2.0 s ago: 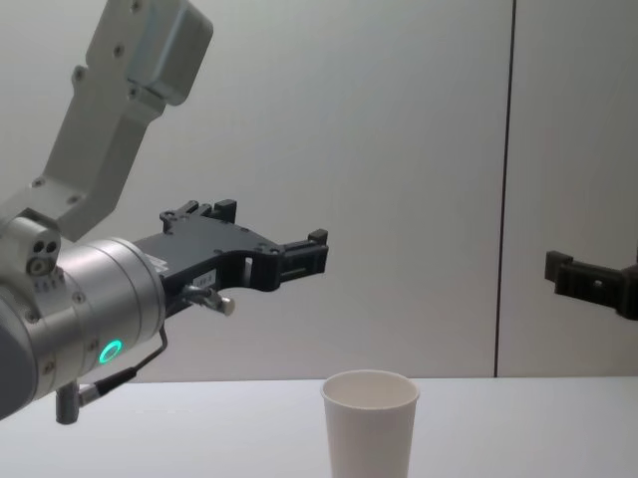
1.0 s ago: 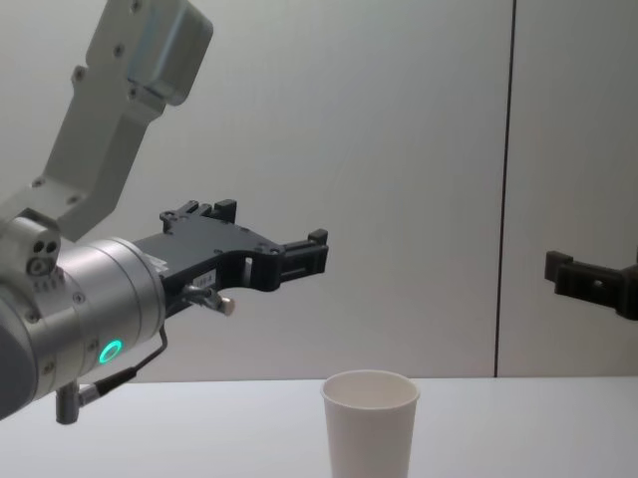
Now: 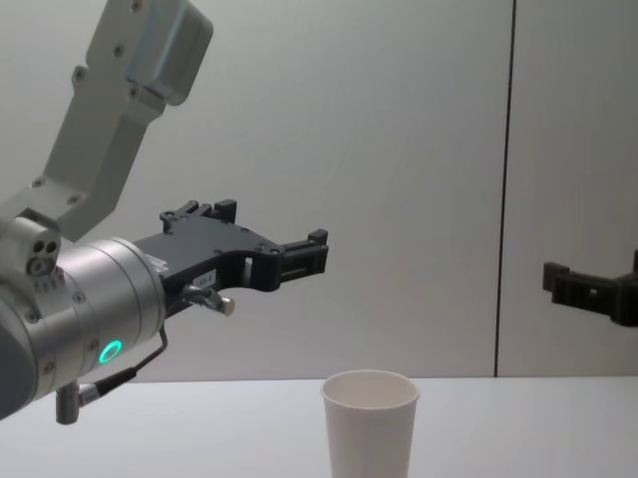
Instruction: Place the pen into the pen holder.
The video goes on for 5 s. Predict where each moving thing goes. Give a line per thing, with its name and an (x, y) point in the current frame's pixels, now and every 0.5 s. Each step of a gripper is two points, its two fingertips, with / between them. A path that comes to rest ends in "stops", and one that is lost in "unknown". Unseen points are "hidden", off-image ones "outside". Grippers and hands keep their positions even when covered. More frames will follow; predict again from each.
black marker with red ends: hidden hidden hidden hidden hidden hidden hidden hidden hidden (494, 468) (504, 436)
right gripper: (549, 275)/(636, 262) (541, 328)/(629, 319) (526, 374)/(611, 366) (509, 417)/(591, 410) (492, 451)/(571, 446) (475, 469)/(551, 468) outside outside outside (484, 470)/(505, 470) (477, 411)/(500, 406)

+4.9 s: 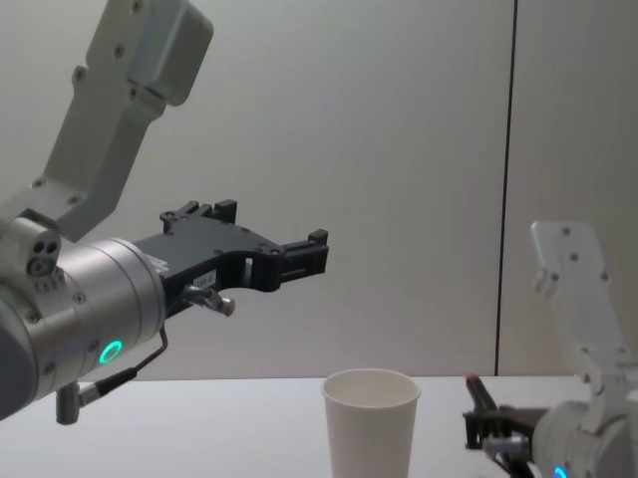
black marker with red ends: (505, 446) (495, 372) (466, 336) (436, 299) (407, 262) (381, 292) (362, 309) (358, 339) (375, 428) (369, 429) (375, 430)
right gripper: (478, 421)/(501, 416) (469, 346)/(492, 340) (441, 310)/(464, 304) (413, 275)/(435, 268) (385, 240)/(406, 232) (362, 270)/(382, 262) (343, 289)/(363, 281) (332, 299)/(357, 289) (315, 306)/(367, 289) (310, 302)/(381, 278) (325, 272)/(397, 252)

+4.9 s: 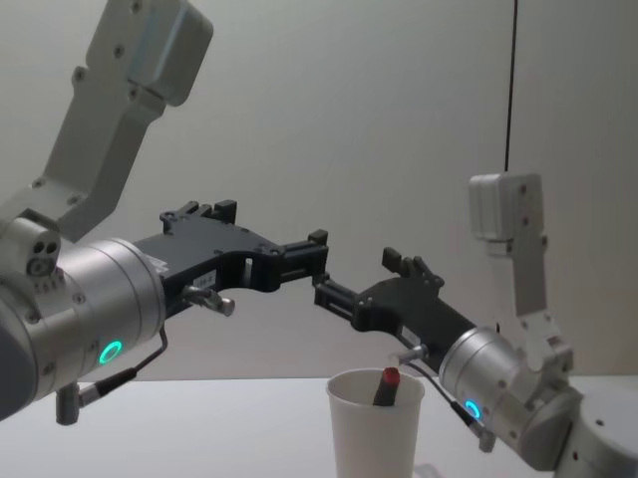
left gripper: (228, 206)/(320, 236) (228, 206)/(320, 236) (228, 206)/(320, 236) (228, 206)/(320, 236) (228, 206)/(320, 236) (228, 206)/(320, 236) (224, 211)/(316, 240) (203, 256)/(291, 278) (192, 311)/(277, 328) (195, 360)/(279, 374) (207, 400)/(287, 416)
right gripper: (318, 279)/(390, 256) (352, 245)/(425, 237) (411, 245)/(487, 245) (483, 267)/(566, 275) (519, 282)/(605, 291) (548, 294)/(636, 304) (554, 296)/(636, 306) stops

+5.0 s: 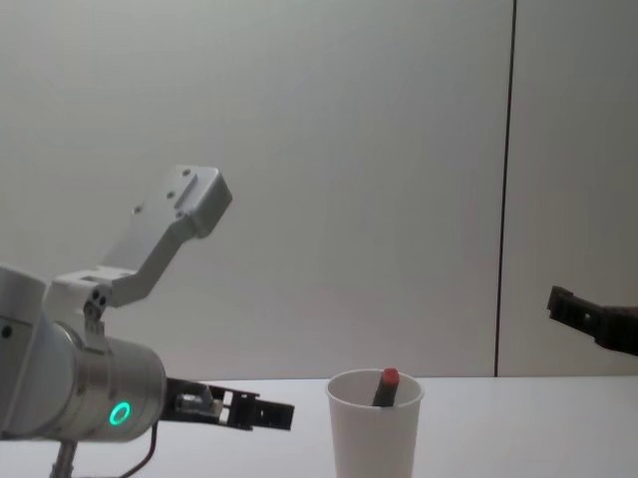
black and clear ballpoint pen: hidden hidden hidden hidden hidden hidden hidden hidden (245, 474) (207, 418) (190, 354)
left gripper: (207, 400)/(287, 416) (211, 433)/(292, 447) (215, 466)/(296, 476) outside outside outside outside outside outside outside (171, 364)/(191, 370)

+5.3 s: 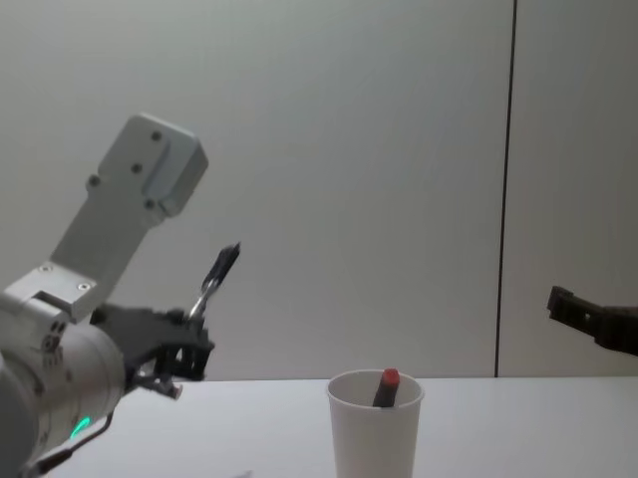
black and clear ballpoint pen: (198, 309) (250, 242) (314, 196) (356, 177) (369, 171) (373, 170) stops
left gripper: (178, 318)/(198, 326) (227, 251)/(247, 259) (288, 209)/(307, 218) (328, 193)/(347, 204) (339, 189)/(359, 200) (343, 188)/(363, 199) stops
right gripper: (556, 297)/(636, 307) (556, 297)/(636, 307) (556, 297)/(636, 307) (556, 297)/(636, 307) (545, 289)/(630, 298) (522, 248)/(605, 260) (499, 185)/(574, 210) (475, 125)/(540, 171) (444, 99)/(505, 156) (417, 98)/(480, 158) (391, 97)/(456, 159)

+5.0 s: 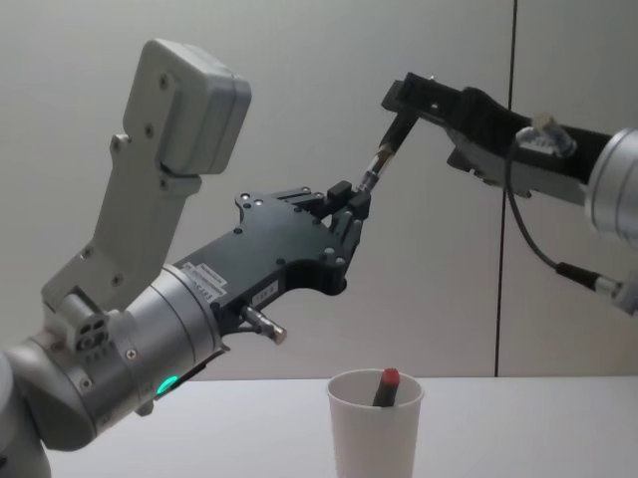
black and clear ballpoint pen: (375, 169) (375, 169) (376, 168) (376, 162) (380, 152) (395, 145) (436, 142) (446, 175) (456, 207) (431, 251) (412, 279)
left gripper: (345, 187)/(364, 198) (345, 187)/(364, 198) (345, 187)/(364, 198) (342, 183)/(370, 199) (328, 175)/(390, 210) (315, 168)/(402, 219) stops
right gripper: (391, 97)/(456, 159) (392, 99)/(432, 138) (393, 102)/(409, 117) (397, 93)/(410, 108) (403, 82)/(416, 98) (417, 76)/(430, 91) (453, 75)/(467, 84) (457, 112)/(472, 115) (462, 150)/(478, 146) (433, 197)/(451, 192) (412, 226)/(430, 221)

